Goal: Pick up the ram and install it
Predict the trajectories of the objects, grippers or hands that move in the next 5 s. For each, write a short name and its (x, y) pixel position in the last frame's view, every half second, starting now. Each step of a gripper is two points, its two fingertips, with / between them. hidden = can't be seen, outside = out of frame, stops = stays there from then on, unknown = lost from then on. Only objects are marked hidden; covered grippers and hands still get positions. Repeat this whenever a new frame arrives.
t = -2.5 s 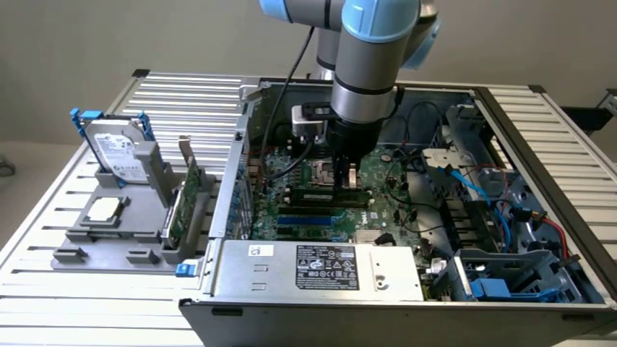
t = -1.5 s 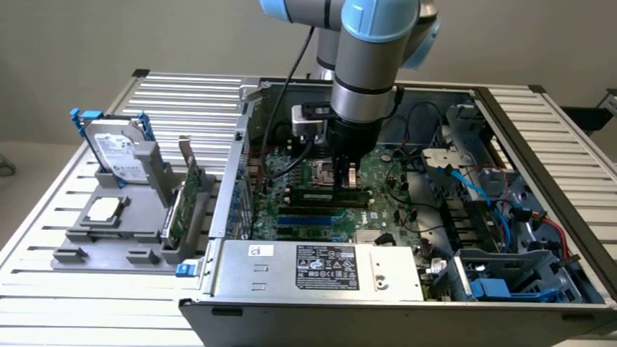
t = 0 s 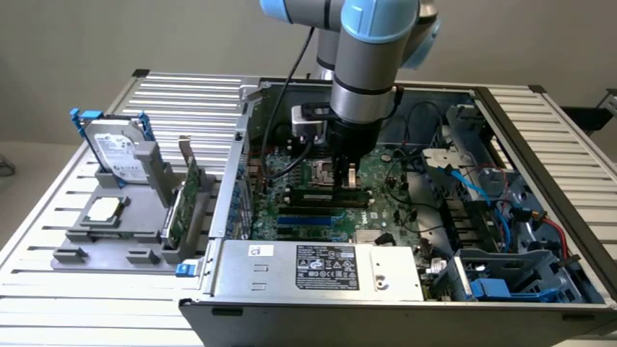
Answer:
gripper: (337, 195)/(337, 197) (337, 195)/(337, 197) (337, 196)/(337, 197) (336, 194)/(337, 199) (335, 188)/(338, 203) (335, 181)/(338, 198) stops

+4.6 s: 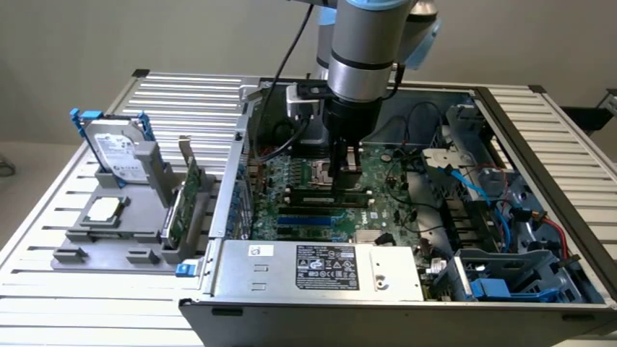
gripper: (333, 174)/(337, 192) (334, 179)/(336, 189) (334, 183)/(335, 184) (333, 185)/(333, 186) (332, 189)/(332, 189) (331, 192)/(331, 192) (331, 193)/(331, 194) (331, 190)/(331, 190) (331, 182)/(331, 182) stops

